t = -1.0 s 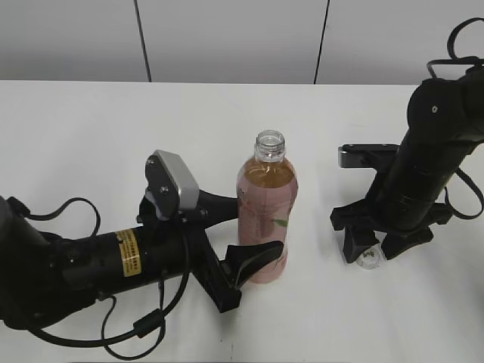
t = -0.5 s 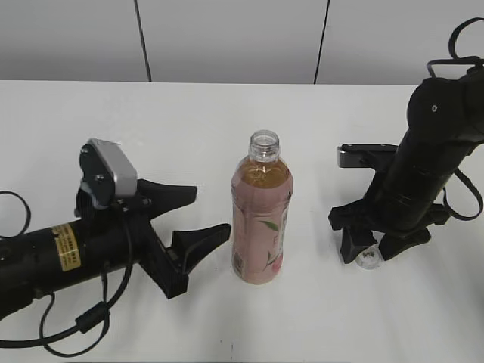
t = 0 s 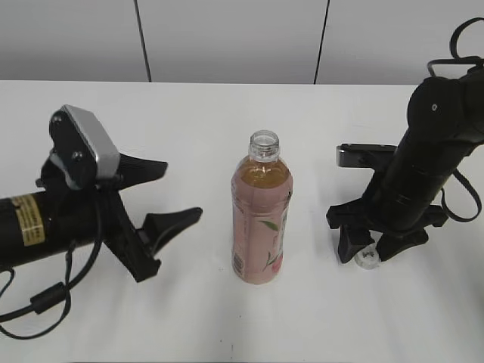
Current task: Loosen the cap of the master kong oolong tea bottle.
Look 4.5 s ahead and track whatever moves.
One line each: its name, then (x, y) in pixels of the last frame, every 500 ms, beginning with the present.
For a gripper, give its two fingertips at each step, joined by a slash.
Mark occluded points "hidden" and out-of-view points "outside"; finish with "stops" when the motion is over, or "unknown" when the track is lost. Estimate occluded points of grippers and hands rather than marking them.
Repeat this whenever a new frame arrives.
robot's left gripper: (173, 177)/(195, 208) (51, 145)/(84, 149) outside/(10, 155) outside outside stops
robot's right gripper: (346, 258)/(379, 256) (347, 260)/(380, 257) (380, 245)/(416, 239) (482, 282)/outside outside stops

